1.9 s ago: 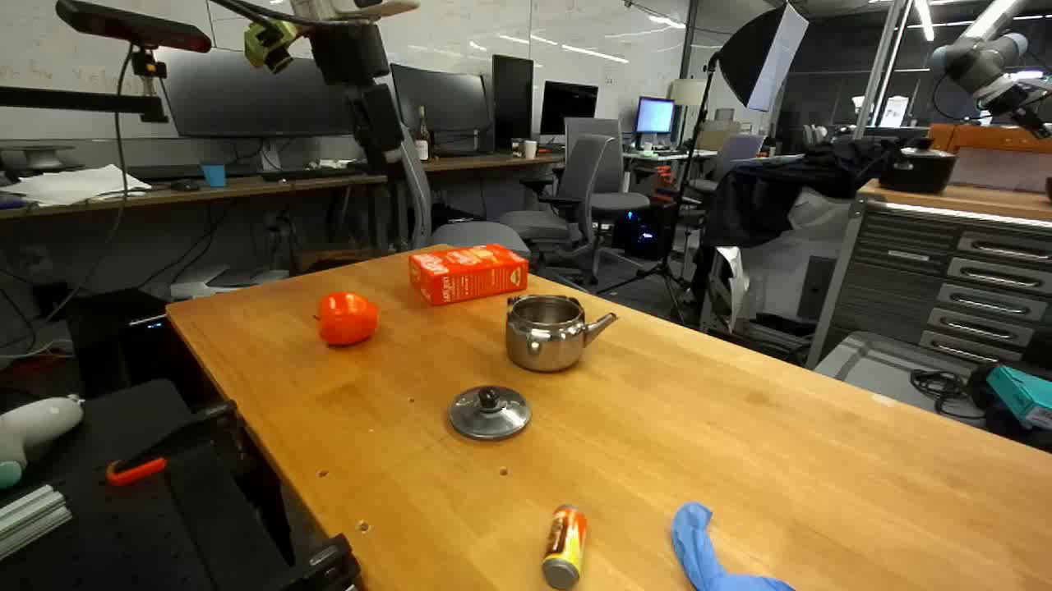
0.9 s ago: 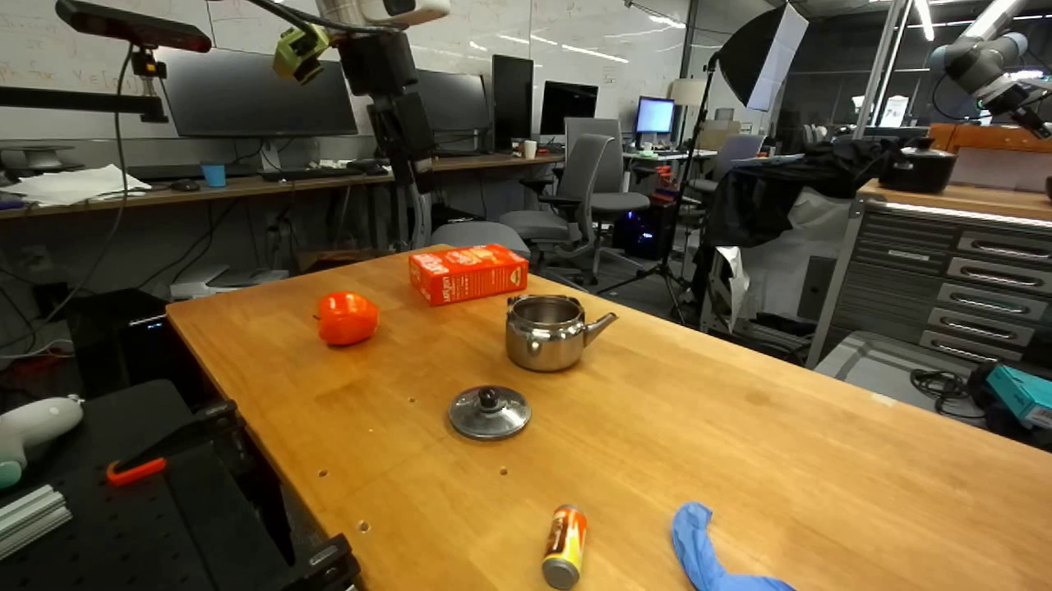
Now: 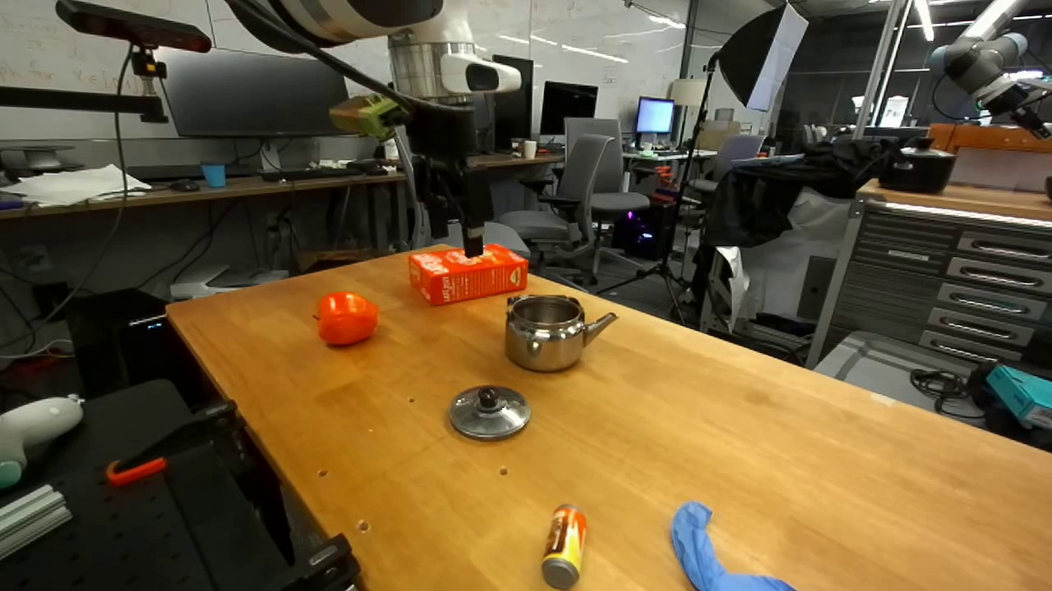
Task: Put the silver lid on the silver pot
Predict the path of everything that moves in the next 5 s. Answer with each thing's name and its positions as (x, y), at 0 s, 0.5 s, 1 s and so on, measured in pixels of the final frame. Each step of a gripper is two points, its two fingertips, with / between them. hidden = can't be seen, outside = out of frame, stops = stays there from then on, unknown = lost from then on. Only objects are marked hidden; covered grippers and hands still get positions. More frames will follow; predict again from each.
silver lid with black knob: (490, 412) (490, 412) (490, 412) (490, 412) (490, 412) (490, 412) (490, 412) (490, 409) (492, 400) (505, 361) (522, 319)
gripper: (474, 255)/(441, 238) (481, 290)/(450, 269) (494, 322)/(466, 295) (497, 365)/(472, 333) (499, 377)/(476, 343) (494, 397)/(475, 362) (490, 407)/(476, 379) (488, 405)/(484, 393) (491, 397)/(486, 386) (504, 362)/(500, 351) (521, 311)/(517, 302)

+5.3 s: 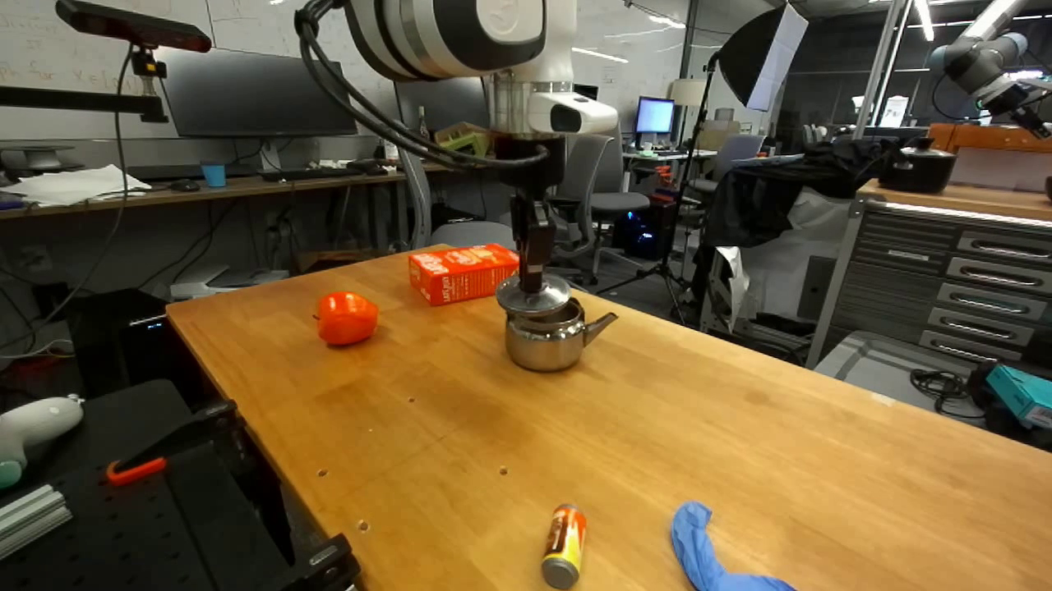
silver lid with black knob: (533, 294) (546, 268) (549, 280) (541, 301) (541, 304) (543, 307) stops
gripper: (533, 288)/(528, 280) (548, 263)/(543, 256) (553, 276)/(549, 269) (542, 296)/(538, 289) (540, 298)/(535, 291) (547, 307)/(543, 300) (552, 309)/(548, 301) (553, 311)/(543, 293) (559, 280)/(540, 257) (560, 253)/(526, 239) (518, 239)/(476, 224)

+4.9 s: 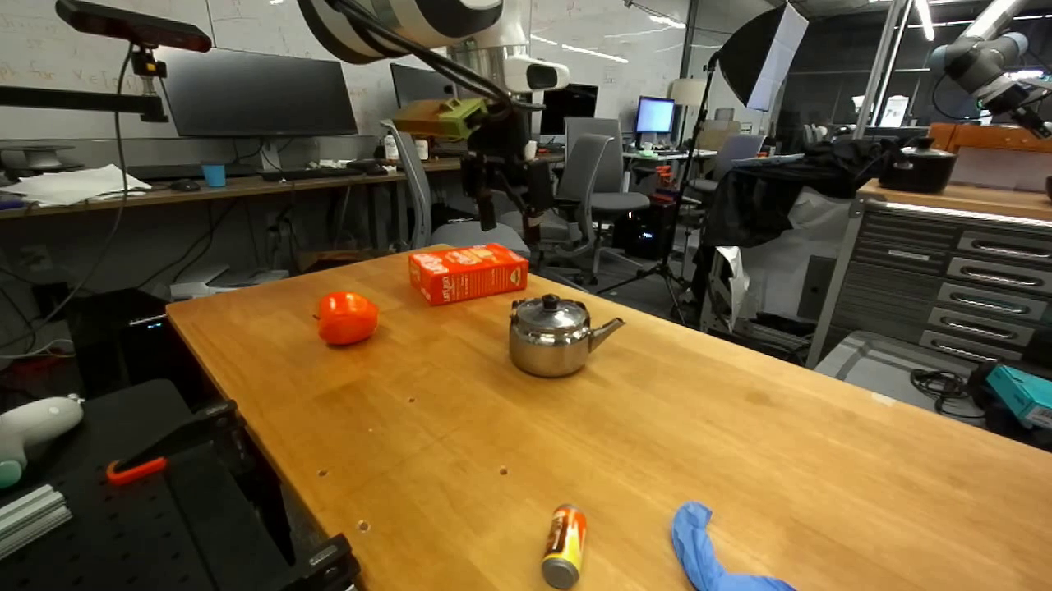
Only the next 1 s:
gripper: (533, 242)/(491, 230) (490, 233)/(451, 213) (478, 233)/(442, 210)

